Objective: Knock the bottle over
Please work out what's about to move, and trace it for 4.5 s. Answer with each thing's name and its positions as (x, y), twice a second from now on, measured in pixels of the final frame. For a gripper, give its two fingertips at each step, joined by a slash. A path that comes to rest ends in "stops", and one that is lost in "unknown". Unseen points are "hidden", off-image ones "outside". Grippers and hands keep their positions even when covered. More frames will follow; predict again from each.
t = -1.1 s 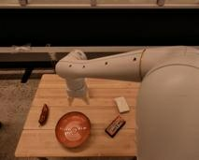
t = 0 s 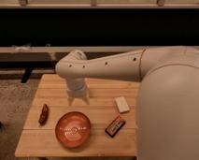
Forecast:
clear plastic bottle: hidden hidden hidden (144, 134) (144, 134) (144, 134) (144, 134) (145, 134) (146, 135) (150, 137)
robot's right gripper: (70, 105)/(89, 103) (70, 105)/(89, 103) (70, 105)/(89, 103) (81, 103)/(101, 103) (91, 100)/(111, 102) (91, 102)/(110, 106) (100, 110)/(119, 116) (115, 119)/(134, 129) (124, 123)/(143, 134) (133, 128)/(153, 141)

